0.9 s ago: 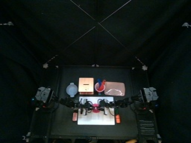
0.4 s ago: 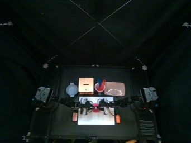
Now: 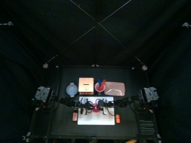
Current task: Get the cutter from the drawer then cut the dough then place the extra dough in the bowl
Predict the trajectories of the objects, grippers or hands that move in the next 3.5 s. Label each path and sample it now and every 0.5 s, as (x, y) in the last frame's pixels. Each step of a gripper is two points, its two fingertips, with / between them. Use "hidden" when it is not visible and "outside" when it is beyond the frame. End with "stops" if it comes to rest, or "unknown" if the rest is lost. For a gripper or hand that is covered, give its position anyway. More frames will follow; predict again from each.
robot's left gripper: (94, 106)/(93, 109) (94, 108)/(94, 111) (95, 108)/(93, 113) (92, 106)/(92, 112) (91, 107)/(90, 112) (91, 106)/(91, 110) stops
robot's right gripper: (98, 109)/(98, 106) (97, 110)/(97, 107) (97, 112)/(97, 107) (95, 113)/(95, 106) (94, 113)/(94, 106) (94, 114)/(94, 107) (94, 115)/(94, 108) (93, 113)/(93, 109)

